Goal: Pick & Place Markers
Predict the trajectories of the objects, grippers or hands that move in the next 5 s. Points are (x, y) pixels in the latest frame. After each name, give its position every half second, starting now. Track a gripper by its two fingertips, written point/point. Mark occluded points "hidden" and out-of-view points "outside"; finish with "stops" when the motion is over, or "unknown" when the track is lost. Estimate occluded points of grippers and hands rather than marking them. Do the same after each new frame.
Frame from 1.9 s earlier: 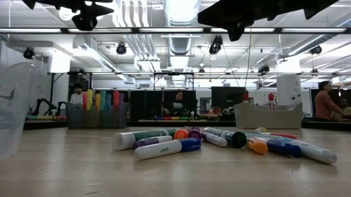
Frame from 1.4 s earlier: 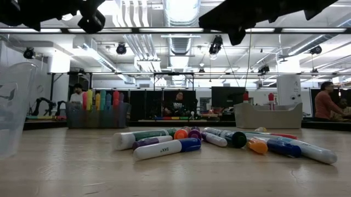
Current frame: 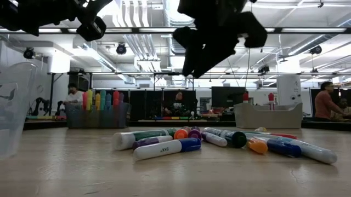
green Expo marker: (145, 138) (145, 138) (145, 138) (145, 138) (145, 138) (145, 138) (142, 138) (137, 138) (117, 137) (108, 136) (117, 137)
orange highlighter: (183, 134) (183, 134) (183, 134) (183, 134) (183, 134) (183, 134) (180, 134) (175, 134) (174, 134) (172, 134) (170, 134)
robot's right gripper: (195, 76)/(185, 75) (192, 90)/(182, 87) (195, 94)/(185, 92) (198, 99)/(188, 97) (201, 105)/(190, 103) (201, 125)/(191, 122) (202, 130)/(193, 128) (201, 134)/(193, 132) (206, 136)/(198, 134) stops

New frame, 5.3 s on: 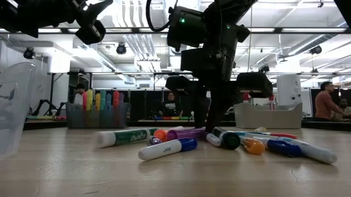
purple highlighter: (188, 134) (182, 122) (170, 97) (158, 69) (156, 55) (157, 44) (157, 44) (152, 43) (149, 42) (148, 41) (143, 39)
green Expo marker: (127, 137) (117, 137) (108, 136) (118, 137) (117, 137) (113, 136) (117, 137) (125, 137) (116, 137) (121, 137) (119, 137)
orange highlighter: (168, 134) (163, 133) (172, 133) (186, 134) (181, 134) (171, 134) (169, 134) (175, 134) (185, 134) (182, 134) (177, 134)
robot's left gripper: (111, 2)/outside (111, 2)/outside (111, 2)/outside outside outside (121, 25)/(118, 14) (125, 37)/(121, 21) (128, 42)/(126, 27) (129, 43)/(127, 28) (128, 38)/(127, 24) (127, 39)/(128, 25)
robot's right gripper: (207, 135)/(201, 134) (199, 123)/(193, 122) (189, 101)/(184, 100) (172, 70)/(169, 71) (167, 48)/(166, 50) (171, 43)/(170, 45) (173, 46)/(172, 49) (164, 44)/(164, 47) (161, 43)/(162, 46) (159, 43)/(160, 45) (153, 41)/(154, 44)

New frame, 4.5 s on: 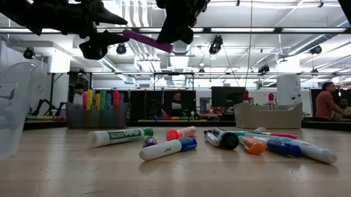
purple highlighter: (148, 41) (143, 39) (142, 40) (142, 40) (142, 40) (142, 40) (139, 67) (135, 111) (133, 129) stops
robot's left gripper: (128, 38)/(127, 24) (127, 39)/(128, 25) (126, 37)/(127, 24) (126, 38)/(127, 27) (126, 38)/(127, 29) (126, 39)/(127, 30) (126, 37)/(127, 30) (126, 37)/(127, 30) (125, 32)/(126, 25) (122, 22)/(121, 14) (121, 21)/(121, 13)
robot's right gripper: (159, 43)/(160, 45) (153, 41)/(154, 44) (150, 42)/(152, 44) (151, 43)/(152, 45) (150, 42)/(152, 44) (150, 42)/(152, 44) (149, 41)/(151, 43) (148, 39)/(151, 44) (156, 46)/(157, 53) (152, 90)/(150, 91) (147, 110)/(147, 109)

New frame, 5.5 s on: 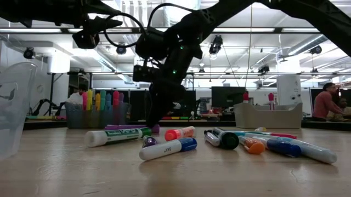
purple highlighter: (133, 129) (132, 129) (132, 129) (132, 128) (127, 98) (125, 65) (130, 37) (136, 9) (135, 3) stops
robot's left gripper: (121, 22)/(120, 14) (121, 22)/(120, 14) (121, 22)/(120, 14) (121, 22)/(120, 14) (122, 17)/(121, 8) outside outside outside (122, 3)/outside (122, 4)/outside outside
robot's right gripper: (147, 128)/(147, 126) (148, 128)/(148, 127) (154, 133)/(154, 132) (155, 132)/(155, 132) (149, 120)/(149, 121) (146, 53)/(147, 56) (157, 18)/(157, 22) (152, 15)/(152, 18) (148, 8)/(148, 12) stops

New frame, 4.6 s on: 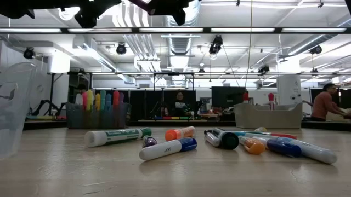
purple highlighter: (135, 2) (135, 2) (134, 2) (134, 2) (134, 2) (134, 2) (129, 3) (116, 8) (111, 22) (110, 37) (110, 33)
robot's left gripper: (122, 2)/outside outside outside outside outside outside outside outside (122, 10)/(122, 5) (114, 26)/(117, 23) (115, 19)/(117, 16)
robot's right gripper: (147, 8)/(148, 12) (147, 8)/(148, 11) (146, 7)/(147, 11) (146, 7)/(147, 11) (147, 7)/(147, 11) (146, 7)/(147, 11) (146, 5)/(148, 13) (150, 12)/(153, 23) (157, 32)/(159, 42) (136, 23)/(139, 32) (114, 30)/(117, 36)

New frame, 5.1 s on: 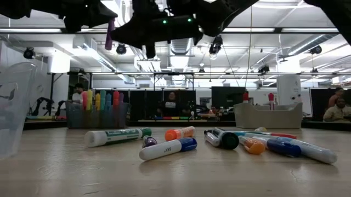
purple highlighter: (110, 32) (111, 31) (112, 31) (115, 31) (117, 32) (114, 35) (106, 43) (99, 50) (86, 55) (76, 62) (71, 72)
robot's left gripper: (115, 19)/(117, 16) (115, 17)/(117, 14) (115, 16)/(118, 13) (116, 16)/(118, 12) (116, 17)/(118, 13) (115, 18)/(117, 14) (108, 26)/(111, 24) (101, 34)/(103, 33) (87, 42)/(91, 41) (81, 50)/(85, 49) (76, 59)/(80, 59)
robot's right gripper: (110, 34)/(112, 36) (102, 31)/(102, 31) (107, 37)/(108, 37) (110, 40)/(110, 40) (111, 43)/(111, 43) (103, 36)/(103, 36) (106, 21)/(106, 21) (135, 13)/(135, 13) (163, 18)/(163, 18) (165, 22)/(165, 22) (165, 22)/(165, 22)

